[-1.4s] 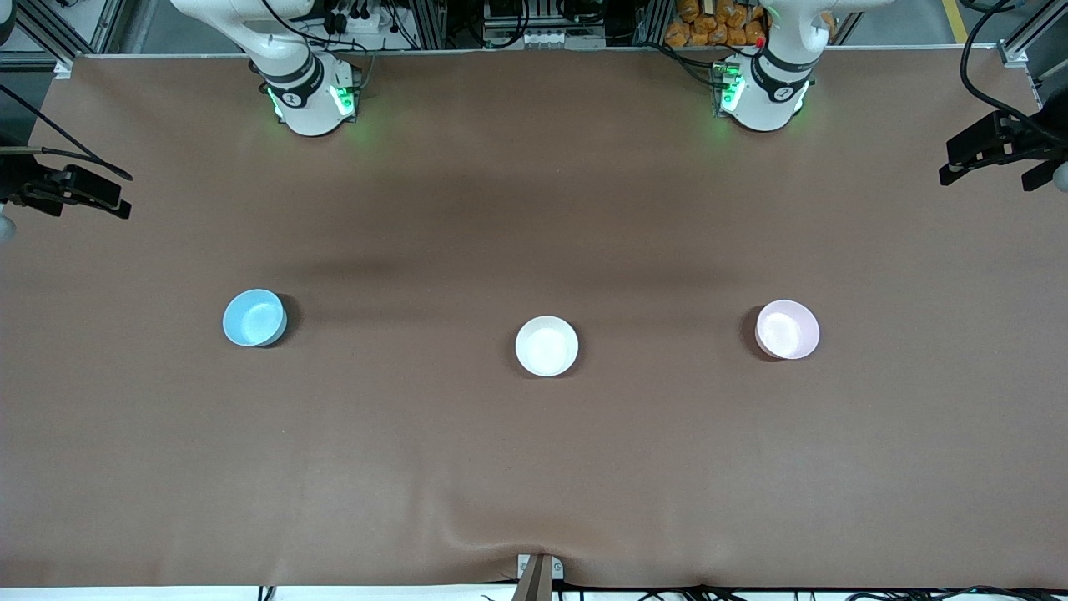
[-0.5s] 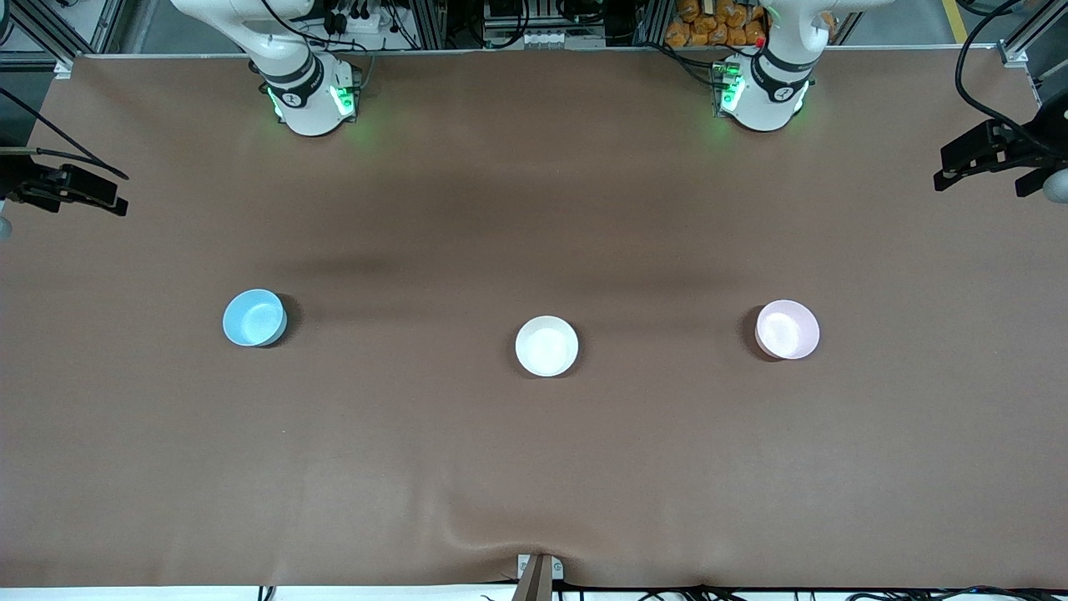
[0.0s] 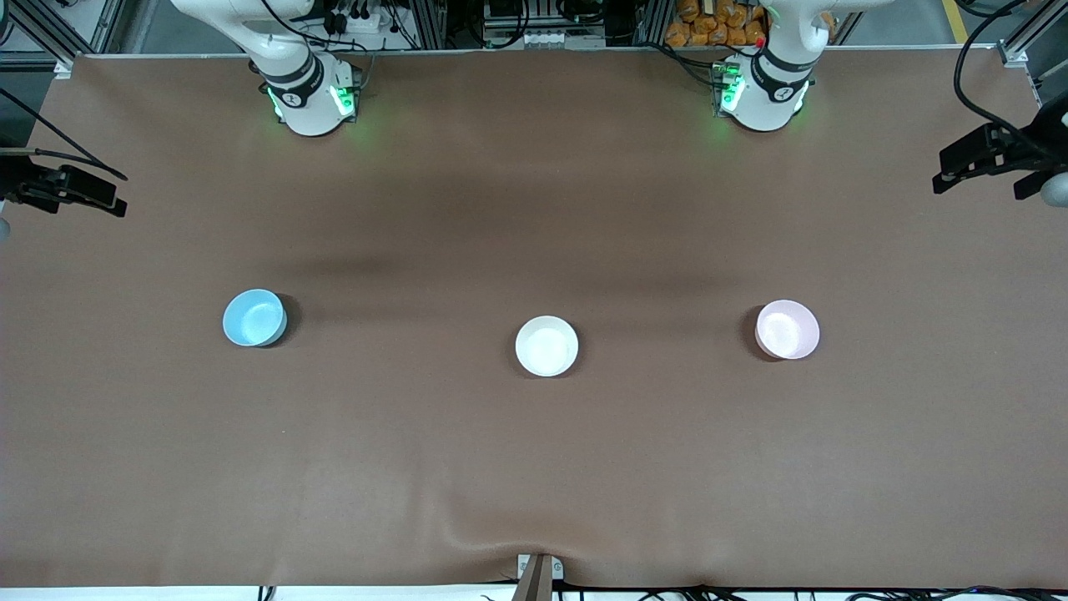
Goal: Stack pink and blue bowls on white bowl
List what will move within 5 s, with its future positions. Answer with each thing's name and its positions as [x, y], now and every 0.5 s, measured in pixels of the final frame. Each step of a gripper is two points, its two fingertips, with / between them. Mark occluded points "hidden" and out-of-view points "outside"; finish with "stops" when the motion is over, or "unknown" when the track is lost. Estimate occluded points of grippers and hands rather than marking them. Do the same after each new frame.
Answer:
pink bowl: [788, 331] [788, 331] [788, 331] [788, 331] [788, 331] [787, 331] [786, 331] [784, 332] [744, 338] [669, 335] [592, 334]
robot's left gripper: [937, 188]/[1012, 192] [909, 246]/[975, 248] [855, 303]/[910, 305] [818, 315]/[866, 317] [820, 328]/[856, 332] [807, 333]/[834, 337] [814, 336]/[827, 338] [815, 338]/[816, 338] [782, 338]/[783, 339] [699, 336]/[700, 336] [608, 331]/[609, 331]
robot's right gripper: [61, 207]/[122, 210] [65, 208]/[126, 211] [67, 209]/[127, 212] [73, 214]/[133, 217] [79, 219]/[138, 222] [93, 235]/[148, 239] [132, 256]/[180, 260] [169, 276]/[214, 279] [197, 293]/[237, 298] [204, 302]/[243, 308] [220, 305]/[242, 309]

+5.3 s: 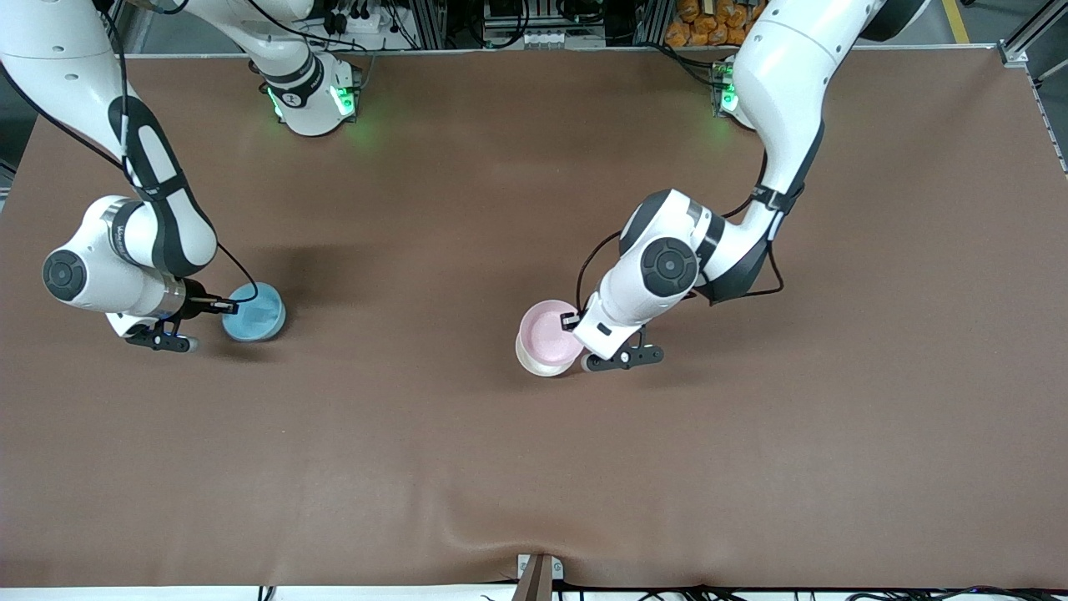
blue bowl: [254, 312] [241, 307] [228, 302] [240, 300] [290, 306] [329, 314] [382, 318] [444, 318] [506, 319] [532, 324] [538, 333]
robot's left gripper: [582, 330]/[584, 330] [576, 337]/[578, 337] [574, 340]/[575, 340] [574, 342]/[575, 342] [559, 346]/[588, 343] [591, 364]/[639, 359] [661, 376]/[712, 364] [750, 387]/[806, 381] [830, 311]/[898, 310] [890, 213]/[967, 213] [922, 199]/[1001, 202]
robot's right gripper: [229, 307]/[235, 308] [216, 310]/[217, 310] [187, 296]/[189, 296] [211, 298]/[213, 298] [273, 304]/[274, 304] [303, 310]/[304, 311] [347, 318]/[348, 319] [414, 310]/[415, 311] [481, 305]/[482, 305] [533, 318]/[534, 318] [526, 324]/[527, 325]

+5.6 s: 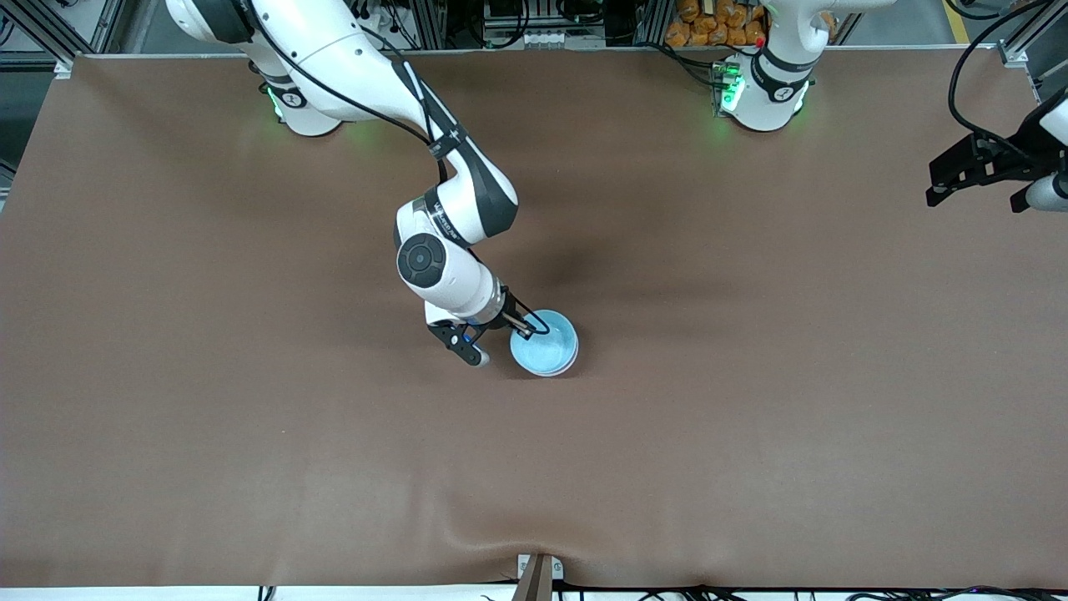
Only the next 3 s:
robot's left gripper: [931, 202]/[1009, 206] [954, 212]/[1031, 212] [953, 211]/[1030, 210] [940, 210]/[1015, 211] [934, 214]/[1008, 215] stops
robot's right gripper: [523, 325]/[524, 326] [513, 321]/[532, 335] [413, 322]/[452, 344] [241, 294]/[287, 306] [79, 232]/[135, 233] [47, 198]/[109, 199] [54, 194]/[116, 198]

